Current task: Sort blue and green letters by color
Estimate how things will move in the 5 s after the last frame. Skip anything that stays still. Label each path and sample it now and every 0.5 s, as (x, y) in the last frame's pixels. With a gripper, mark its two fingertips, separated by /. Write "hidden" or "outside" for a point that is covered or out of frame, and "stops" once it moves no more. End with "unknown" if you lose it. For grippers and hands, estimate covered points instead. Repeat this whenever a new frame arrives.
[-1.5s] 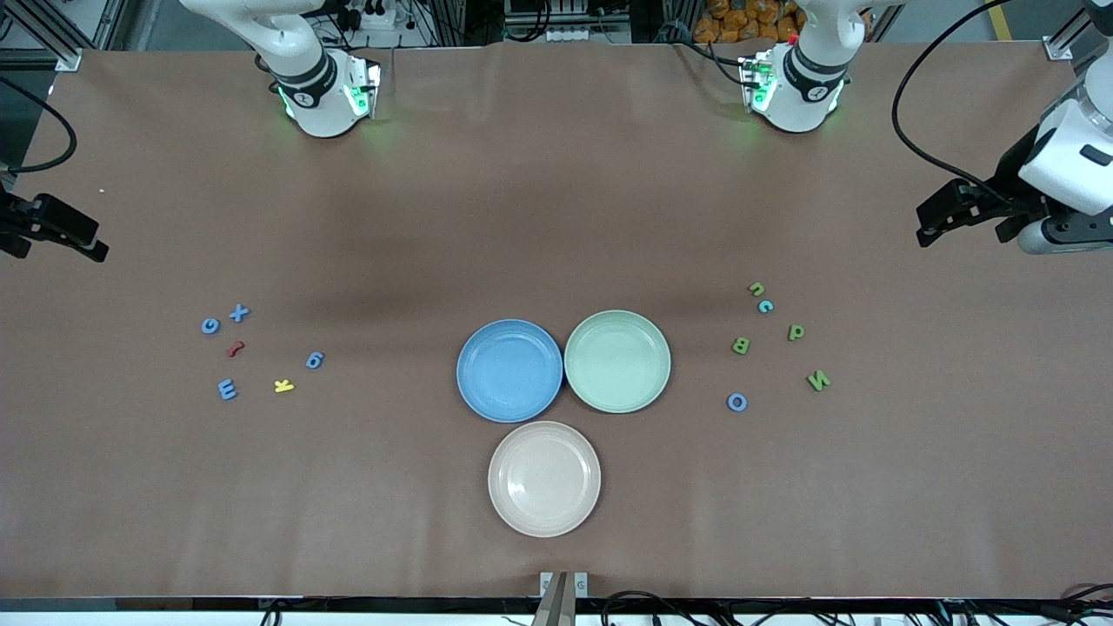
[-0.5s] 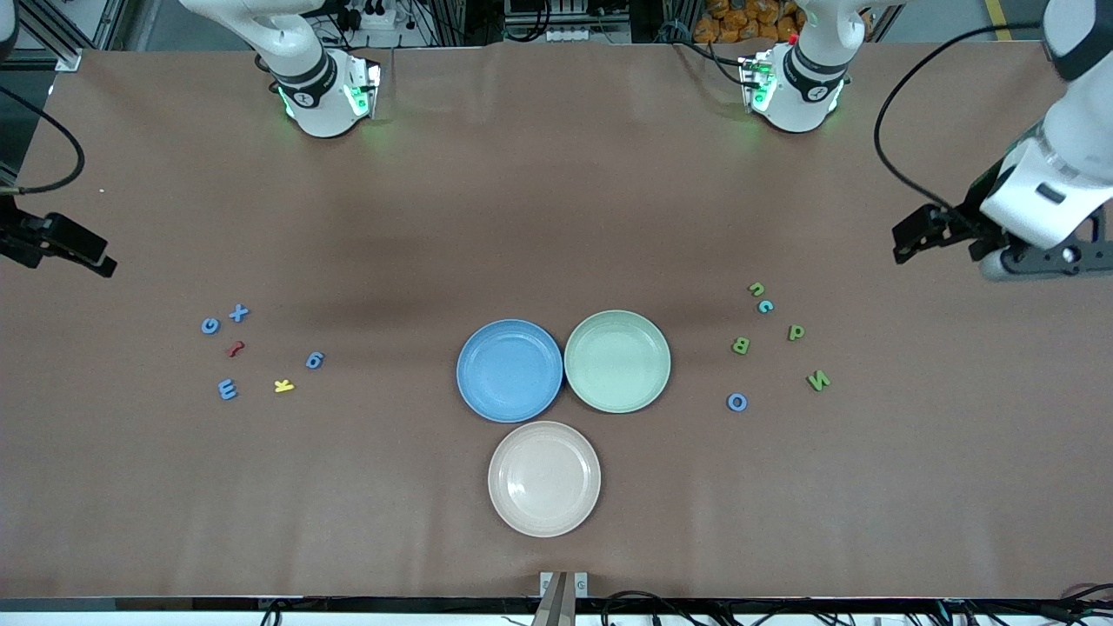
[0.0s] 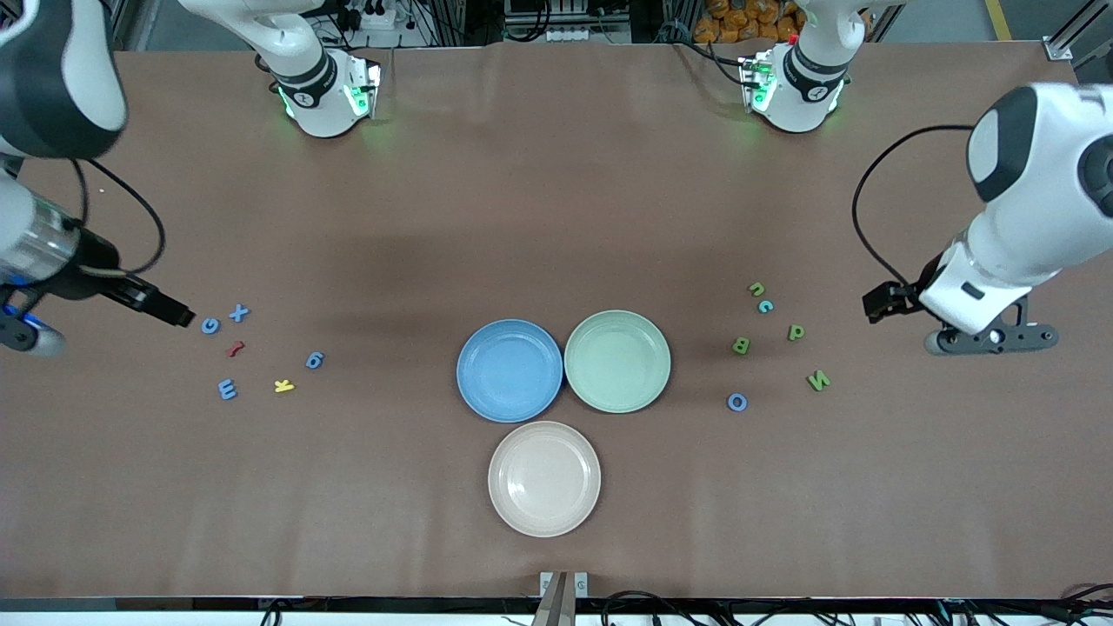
blue lowercase letter g: (315, 360) (315, 360) (315, 360) (315, 360) (315, 360) (315, 360) (315, 360) (313, 361) (310, 362) (317, 364) (383, 367)
robot's left gripper: (873, 319)/(936, 316) (854, 363)/(905, 347) (827, 390)/(869, 375) (814, 398)/(852, 384) (809, 388)/(844, 375) (811, 387)/(843, 374) (811, 388)/(836, 378) (814, 390)/(829, 384) (773, 395)/(789, 389) (683, 372)/(700, 369) (625, 351)/(646, 347)
robot's right gripper: (139, 293)/(190, 319) (223, 319)/(255, 357) (275, 324)/(310, 356) (293, 325)/(327, 351) (293, 332)/(327, 356) (297, 338)/(329, 361) (301, 344)/(329, 365) (308, 355)/(324, 366) (310, 359)/(320, 366) (311, 363)/(323, 369) (383, 365)/(397, 368)

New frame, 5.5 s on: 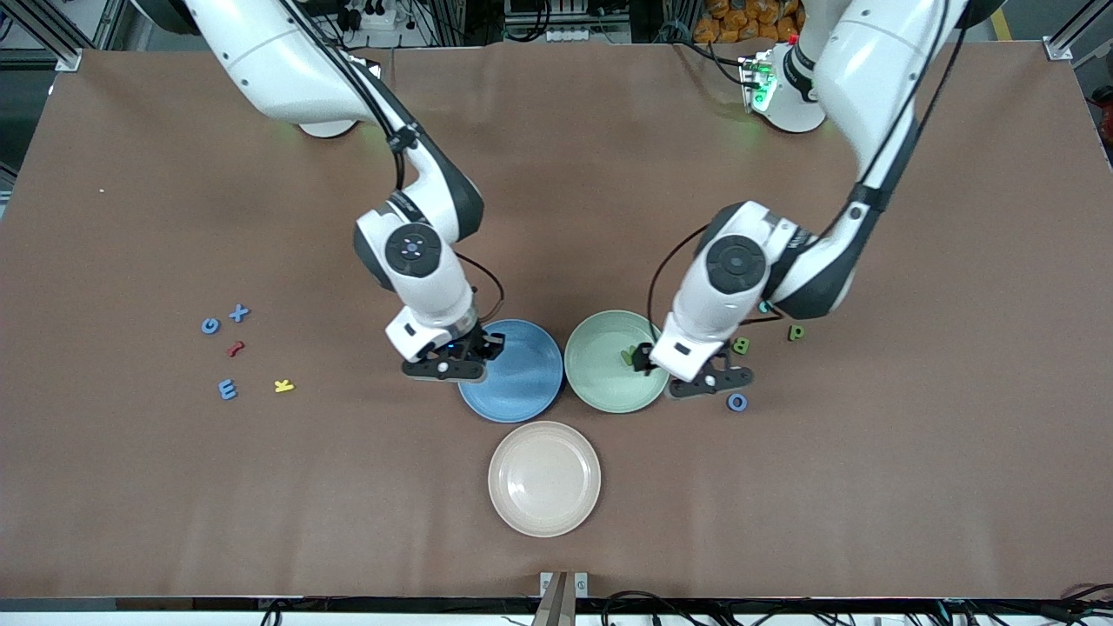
robot's left gripper: (647, 370)/(695, 362) (761, 363)/(811, 374) (731, 339)/(771, 354) (731, 337)/(762, 349) (728, 337)/(756, 346) (733, 341)/(745, 345) (732, 354)/(744, 356) (681, 356)/(694, 358) (626, 336)/(639, 336) stops
robot's right gripper: (468, 361)/(483, 362) (478, 363)/(505, 364) (416, 361)/(465, 371) (289, 351)/(334, 373) (215, 340)/(250, 373) (188, 326)/(218, 358) (211, 314)/(240, 340) (207, 305)/(238, 327) (215, 310)/(245, 330) (226, 312)/(246, 325) (227, 312)/(245, 324)

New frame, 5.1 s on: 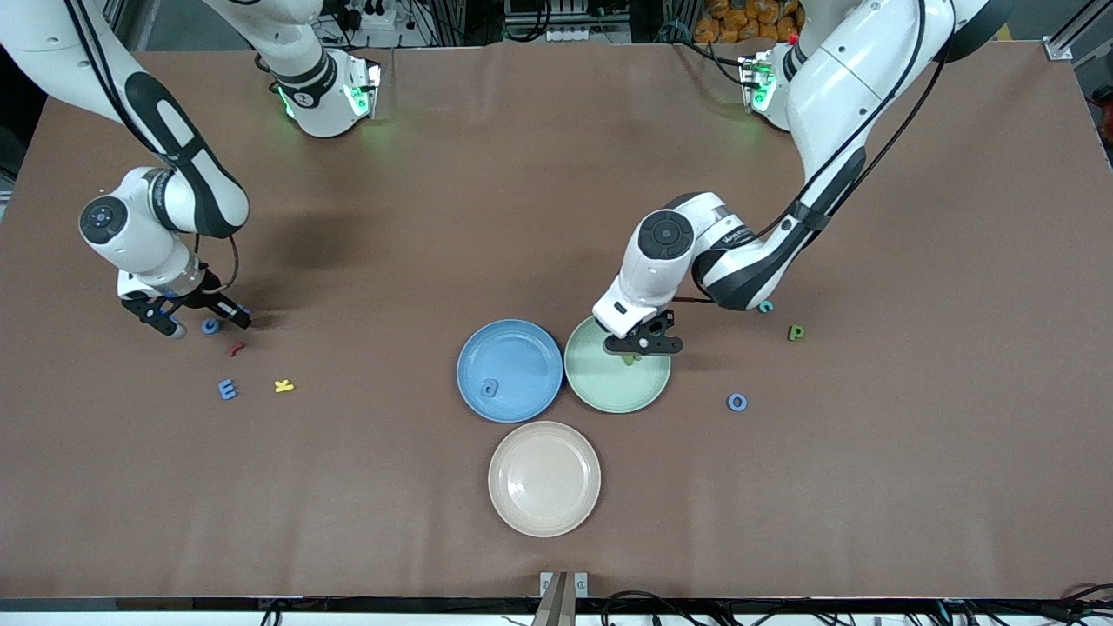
blue letter X: (238, 313) hidden hidden hidden (277, 336) (378, 358) (466, 375) (518, 383) stops
robot's left gripper: (617, 334)/(635, 335) (609, 350)/(657, 350) (667, 369)/(720, 362) (730, 369)/(787, 357) (820, 353)/(877, 342) (808, 341)/(860, 335) (794, 323)/(842, 328) (788, 321)/(820, 327) (781, 324)/(808, 329) (788, 326)/(803, 329) (792, 341)/(804, 344)
robot's right gripper: (227, 312)/(245, 324) (229, 310)/(245, 320) (232, 310)/(242, 316) (238, 315)/(248, 320) (274, 340)/(287, 342) (372, 361)/(386, 359) (464, 379)/(478, 374) (468, 375)/(506, 361) (357, 385)/(405, 370) (228, 377)/(279, 374) (153, 339)/(200, 348)

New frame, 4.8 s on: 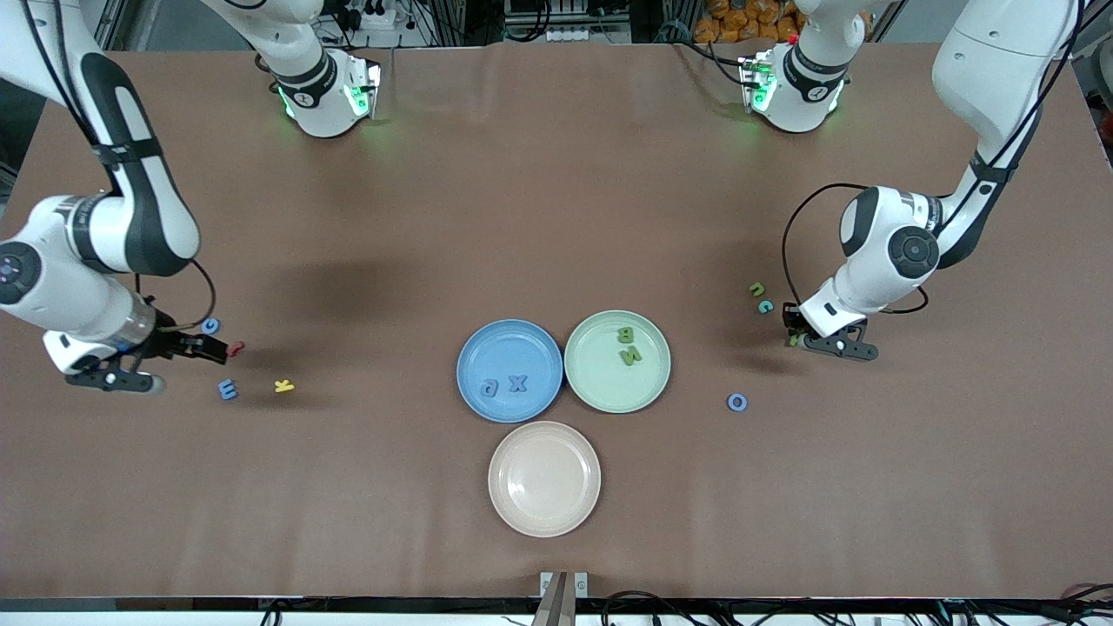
blue capital letter G: (210, 325) (210, 325) (210, 325) (210, 325) (210, 326) (210, 329) (209, 332) (248, 342) (346, 361) (433, 371) (496, 362)
green letter P: (795, 337) (776, 355) hidden hidden (627, 357) (626, 360) stops
robot's left gripper: (791, 332)/(803, 334) (765, 350)/(779, 352) (691, 341)/(705, 343) (646, 334)/(660, 334) (629, 344)/(649, 344) (689, 349)/(742, 347) (751, 324)/(803, 325) (757, 304)/(799, 300) (747, 295)/(776, 285) (742, 293)/(766, 284) (743, 291)/(761, 285)
robot's right gripper: (176, 356)/(224, 360) (150, 329)/(194, 339) (173, 319)/(213, 330) (188, 322)/(226, 333) (193, 317)/(229, 327) (200, 321)/(216, 325) (200, 325)/(215, 328) (225, 340)/(242, 342) (331, 358)/(349, 357) (433, 375)/(451, 370) (489, 359)/(510, 348)

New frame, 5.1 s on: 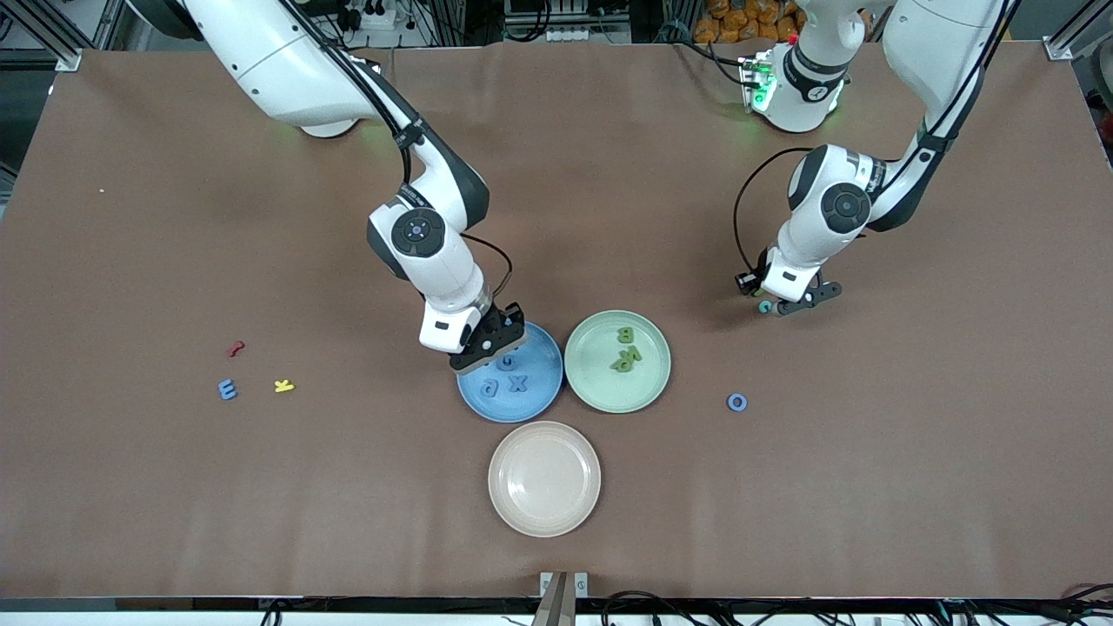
blue letter E: (228, 389) (228, 389) (228, 389) hidden (228, 389) (228, 389) (228, 389) (228, 389) (229, 387) (296, 385) (397, 373)
small green letter u: (757, 289) (743, 304) (714, 324) (656, 352) (625, 374) (614, 386) stops
robot's left gripper: (744, 291)/(760, 285) (745, 296)/(756, 292) (701, 322)/(714, 320) (643, 351)/(656, 351) (616, 369)/(635, 369) (623, 374)/(671, 373) (692, 374)/(748, 374) (769, 349)/(832, 342) (826, 319)/(892, 306) (884, 310)/(952, 298) (938, 299)/(1008, 286)
robot's right gripper: (487, 360)/(514, 346) (435, 376)/(480, 356) (301, 405)/(349, 384) (200, 410)/(249, 388) (191, 397)/(237, 379) (202, 393)/(248, 376) (207, 397)/(249, 382) (220, 395)/(234, 390) (224, 393)/(237, 389) (277, 389)/(291, 387) (389, 376)/(403, 373)

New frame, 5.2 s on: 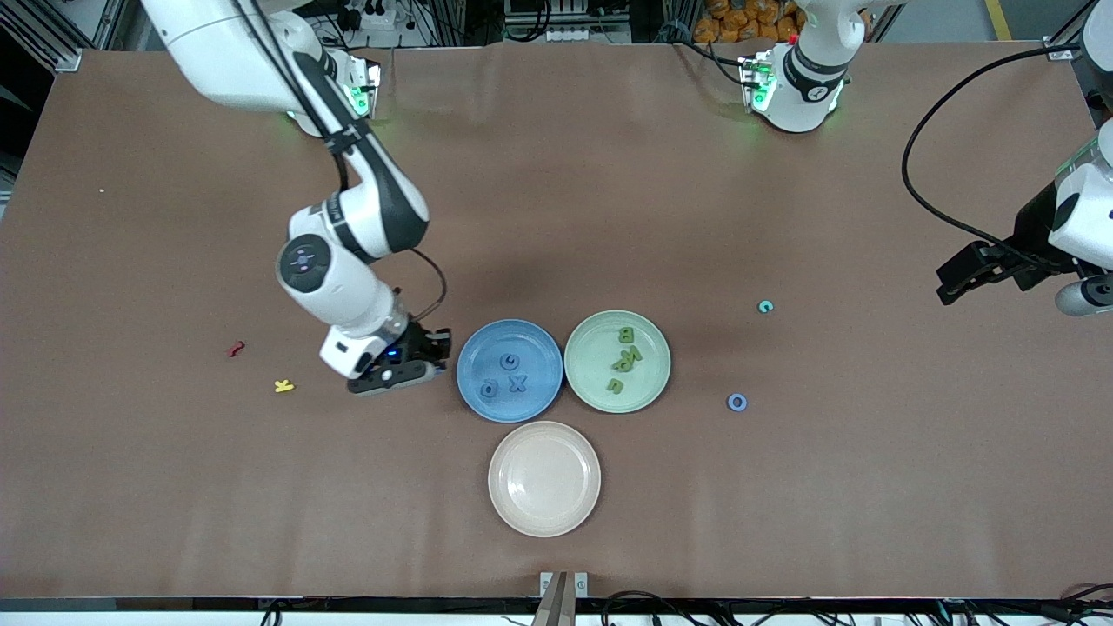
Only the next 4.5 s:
blue letter E: (437, 365) (501, 367) (506, 396) stops
robot's left gripper: (945, 299)/(1015, 286) (941, 295)/(1010, 282) (929, 288)/(998, 276) (911, 280)/(982, 274) (921, 268)/(994, 261) (923, 265)/(996, 257) stops
robot's right gripper: (427, 368)/(441, 364) (488, 373)/(504, 368) (461, 385)/(506, 371) (365, 395)/(413, 388) (238, 391)/(290, 390) (158, 348)/(217, 347) (69, 273)/(135, 276) (6, 241)/(79, 248) outside/(68, 254) outside/(70, 256)

